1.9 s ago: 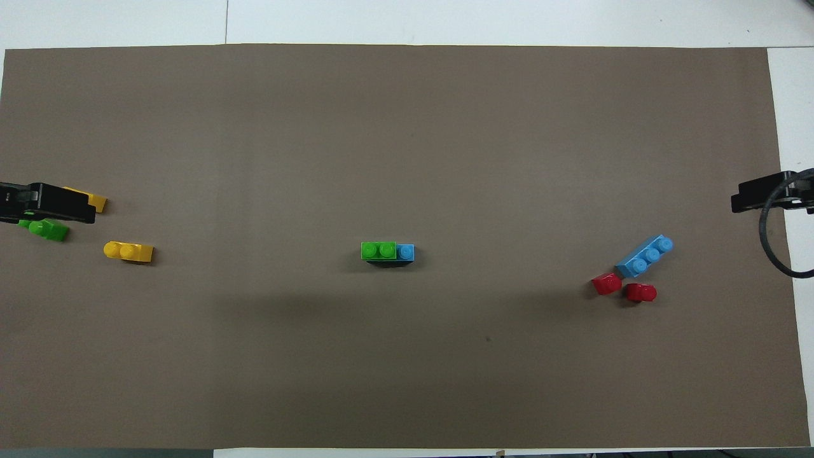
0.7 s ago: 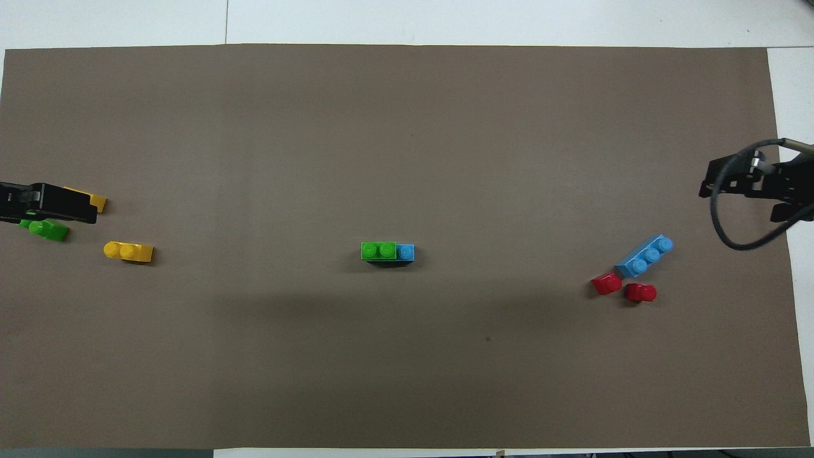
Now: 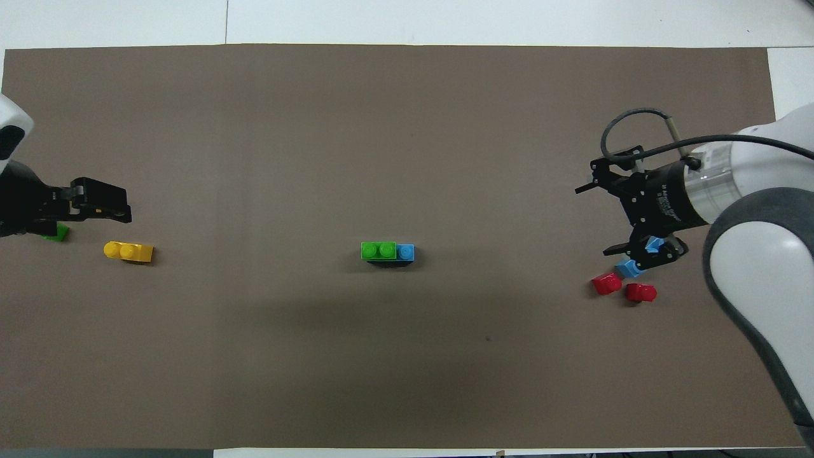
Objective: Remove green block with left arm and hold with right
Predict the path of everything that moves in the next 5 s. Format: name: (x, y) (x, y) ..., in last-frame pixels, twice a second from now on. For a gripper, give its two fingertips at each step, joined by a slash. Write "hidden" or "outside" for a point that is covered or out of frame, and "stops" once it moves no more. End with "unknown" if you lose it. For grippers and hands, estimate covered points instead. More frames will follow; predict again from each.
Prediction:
robot's left gripper: (127, 213)/(57, 228) (187, 213)/(129, 256) (231, 211)/(202, 273) (283, 223)/(278, 286) (322, 220)/(327, 277) (341, 214)/(350, 266) (357, 219)/(367, 269) (364, 219)/(374, 267) (371, 224)/(380, 270) (376, 239)/(379, 259) (377, 240)/(378, 258)
robot's right gripper: (601, 249)/(575, 193) (523, 259)/(511, 205) (472, 273)/(466, 222) (441, 277)/(440, 228) (431, 277)/(432, 231) (414, 279)/(415, 234) (405, 278)/(407, 234) (404, 268)/(405, 243) (404, 263)/(404, 247) stops

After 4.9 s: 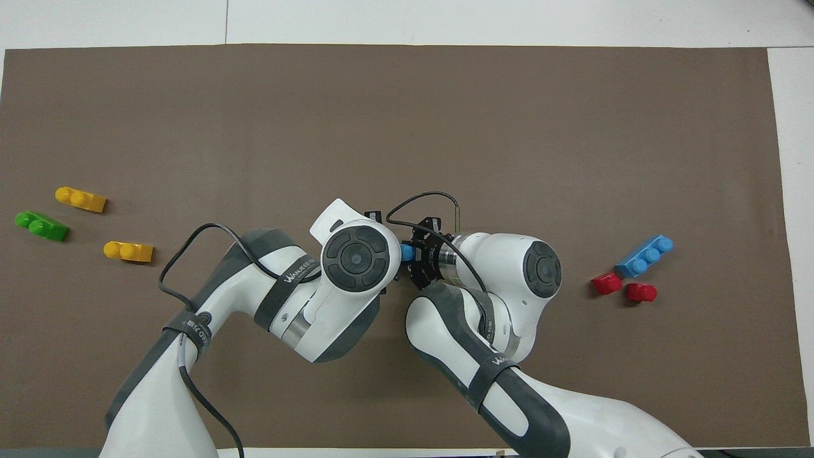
green block: hidden (350, 243) (277, 232) (183, 222) (151, 208) (155, 197) (160, 192) stops
blue block: (390, 253) (393, 248) (467, 224) (557, 217) (591, 222) stops
robot's left gripper: (377, 240)/(379, 258) (357, 233)/(359, 253) (278, 217)/(276, 238) (171, 204)/(165, 226) (140, 193)/(132, 212) (151, 180)/(144, 197) (160, 179)/(152, 194) (160, 166)/(142, 198) (152, 150)/(124, 187) (133, 138)/(90, 169) (101, 157)/(40, 173)
robot's right gripper: (405, 260)/(406, 244) (405, 259)/(406, 242) (476, 227)/(473, 210) (585, 220)/(581, 204) (602, 226)/(599, 211) (608, 229)/(603, 211) (618, 235)/(607, 191) (665, 229)/(632, 188) (726, 227)/(668, 207) (778, 204)/(708, 199) (777, 202)/(708, 198)

